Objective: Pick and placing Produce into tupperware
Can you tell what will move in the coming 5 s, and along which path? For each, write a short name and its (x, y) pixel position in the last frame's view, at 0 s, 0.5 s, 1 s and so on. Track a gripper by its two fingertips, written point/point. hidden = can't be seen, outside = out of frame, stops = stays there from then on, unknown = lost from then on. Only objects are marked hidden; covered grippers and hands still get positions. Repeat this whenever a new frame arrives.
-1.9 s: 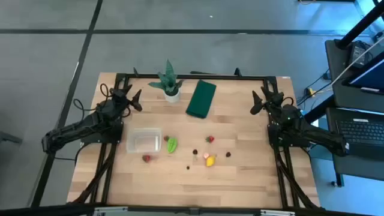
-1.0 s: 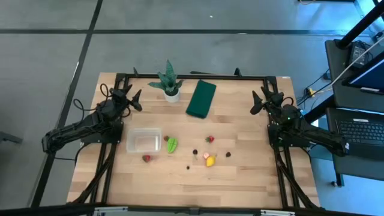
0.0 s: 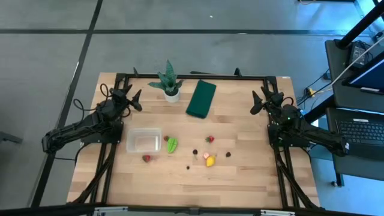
robot's left gripper: (133, 85)/(141, 90) (133, 85)/(141, 90) (134, 85)/(142, 90) (141, 86)/(145, 95) (156, 92)/(158, 103) (168, 106)/(170, 118) (166, 127)/(169, 139) (155, 145)/(159, 157) (145, 162)/(151, 172) (142, 163)/(149, 172) (143, 164)/(149, 173)

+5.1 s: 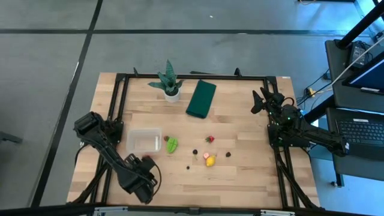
robot's left gripper: (142, 165)/(149, 172) (143, 160)/(151, 167) (141, 155)/(147, 163) (144, 154)/(150, 161) (145, 156)/(151, 162) (146, 158)/(151, 162) (146, 159)/(149, 163) (142, 163)/(145, 166) (142, 163)/(144, 165) (139, 168)/(139, 169) (141, 169)/(143, 174)

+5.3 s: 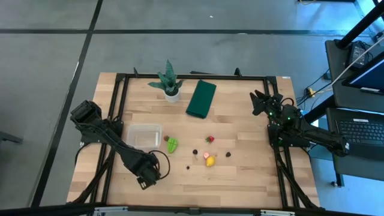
robot's left gripper: (138, 169)/(143, 178) (131, 167)/(138, 177) (133, 168)/(141, 177) (131, 168)/(139, 175) (132, 169)/(141, 175) (135, 169)/(141, 173) (136, 168)/(140, 172) (135, 169)/(140, 172) (140, 162)/(144, 166) (147, 137)/(150, 141) (147, 131)/(150, 135)

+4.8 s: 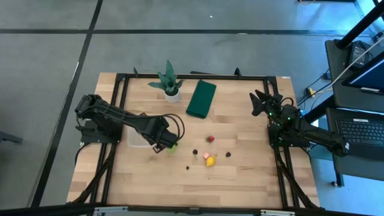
robot's left gripper: (148, 131)/(152, 136) (147, 135)/(150, 139) (146, 136)/(150, 141) (146, 133)/(151, 140) (154, 127)/(160, 134) (169, 128)/(173, 137) (174, 129)/(179, 142) (180, 132)/(185, 145) (176, 131)/(185, 141) (174, 137)/(183, 146) (171, 139)/(180, 148)

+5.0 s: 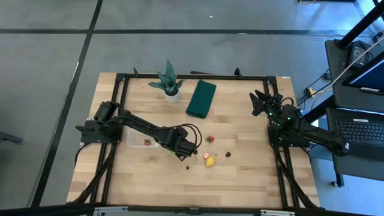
robot's left gripper: (171, 139)/(180, 148) (168, 141)/(176, 149) (167, 143)/(175, 151) (167, 145)/(175, 153) (167, 146)/(174, 155) (168, 147)/(173, 155) (168, 148)/(173, 155) (181, 142)/(186, 150) (172, 132)/(176, 141) (154, 126)/(157, 135) (142, 126)/(144, 135)

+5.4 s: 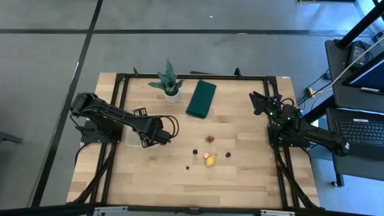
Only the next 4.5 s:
robot's left gripper: (142, 122)/(144, 131) (144, 128)/(146, 137) (146, 128)/(149, 139) (156, 132)/(160, 143) (167, 131)/(168, 143) (167, 130)/(166, 141) (165, 131)/(165, 141) stops

